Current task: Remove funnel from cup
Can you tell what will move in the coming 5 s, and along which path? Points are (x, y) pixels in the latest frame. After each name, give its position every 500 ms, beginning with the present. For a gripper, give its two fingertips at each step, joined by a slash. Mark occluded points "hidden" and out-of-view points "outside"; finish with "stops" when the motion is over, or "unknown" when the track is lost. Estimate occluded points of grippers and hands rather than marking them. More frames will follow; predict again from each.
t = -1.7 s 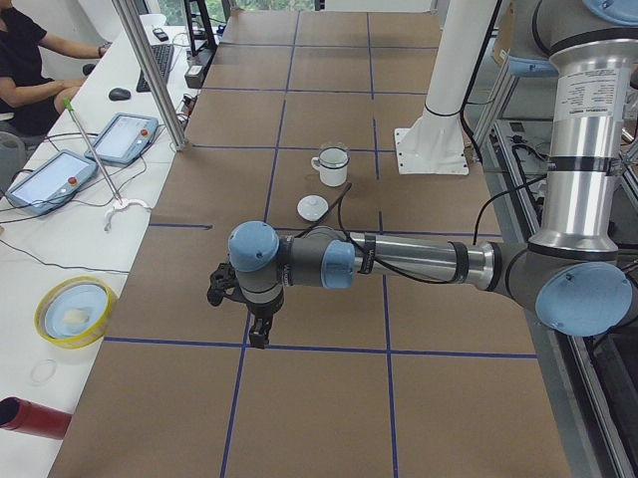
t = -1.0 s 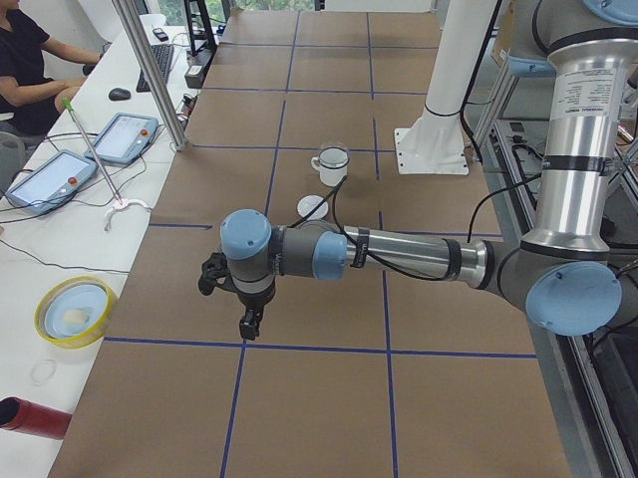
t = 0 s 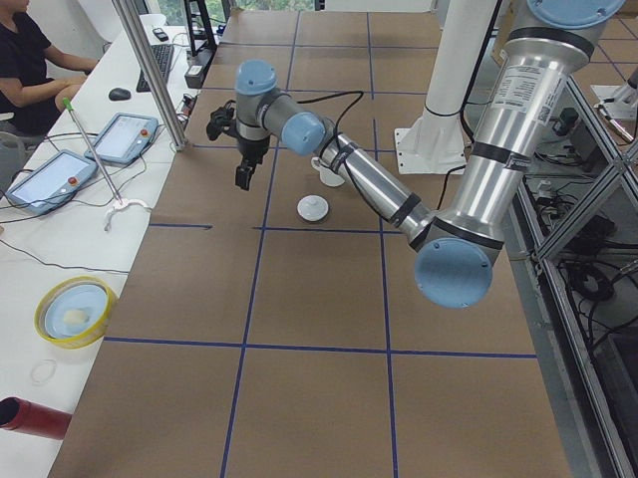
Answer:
robot's left gripper: (246, 190)/(258, 166) (283, 145)/(292, 124) (312, 128)/(318, 109) (320, 122)/(326, 104) (327, 117)/(332, 101) (333, 125)/(336, 110) (338, 143)/(340, 128) (337, 149)/(340, 135) (335, 151)/(337, 140) (337, 149)/(337, 146) (339, 143)/(339, 142)

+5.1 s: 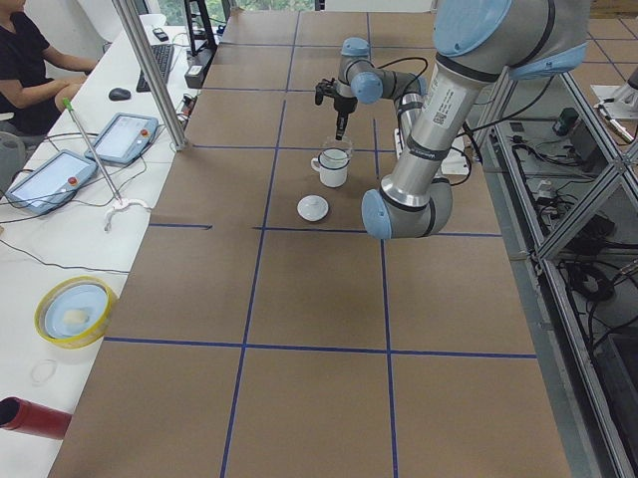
clear funnel: (338, 149) (306, 146) (274, 143) (248, 145) (245, 165) (243, 181) (245, 185) stops
robot's left gripper: (339, 140)/(339, 139) (316, 122)/(316, 121) (279, 110)/(279, 110) (236, 133)/(235, 132) (225, 159)/(224, 158) (239, 168)/(239, 168) (241, 173)/(241, 172) (242, 177)/(236, 167) (252, 175)/(241, 152) (279, 180)/(270, 158) (293, 190)/(289, 169)

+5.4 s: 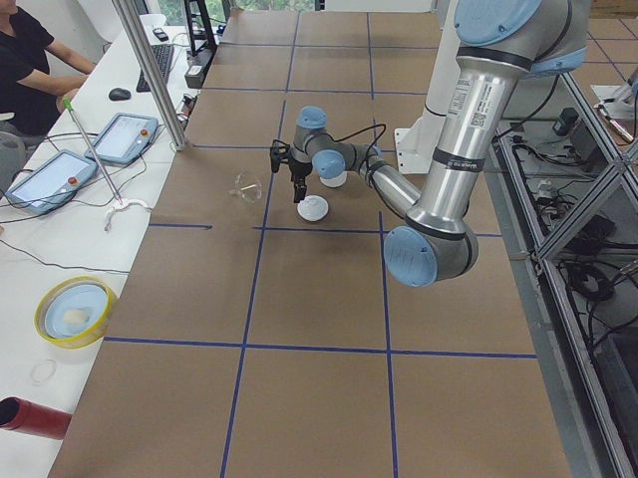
white round lid: (313, 208) (313, 208) (313, 208) (313, 208) (313, 205) (313, 202) (314, 195) (320, 167) (324, 152) (327, 152) (330, 151)
robot's left gripper: (297, 202)/(294, 183) (301, 210)/(298, 191) (308, 210)/(306, 193) (312, 209)/(311, 194) (313, 205)/(312, 196) (313, 204)/(312, 197) (314, 194)/(313, 187) (318, 164)/(317, 157) (328, 139)/(326, 133) (329, 141)/(327, 135) (330, 148)/(328, 141)

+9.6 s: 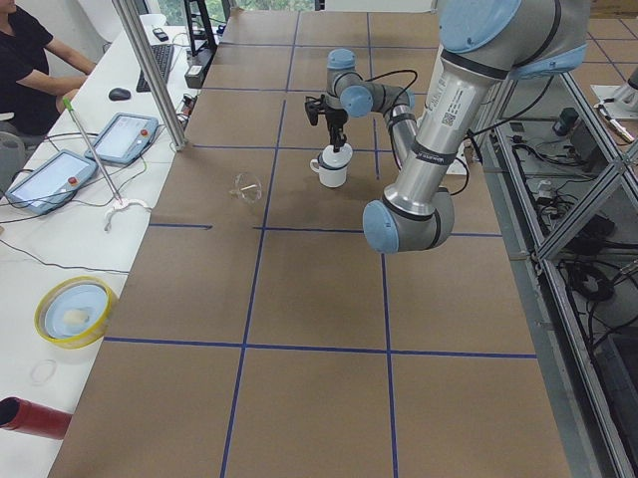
robot's left gripper: (336, 152)/(334, 146) (336, 153)/(333, 147) (335, 153)/(332, 147) (335, 153)/(332, 147) (334, 152)/(331, 146) (333, 156)/(327, 141) (331, 155)/(324, 139) (329, 145)/(321, 128) (324, 141)/(316, 124) (326, 142)/(318, 125) (330, 143)/(322, 127)

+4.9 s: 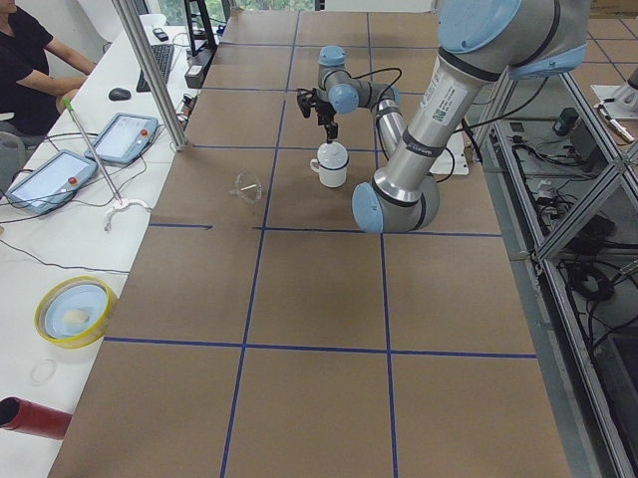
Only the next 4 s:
robot's left gripper: (330, 143)/(322, 126) (330, 145)/(323, 128) (330, 145)/(322, 128) (331, 140)/(323, 123) (307, 142)/(307, 122) (262, 179)/(267, 160) (231, 258)/(245, 235) (240, 340)/(258, 308) (250, 352)/(266, 318)

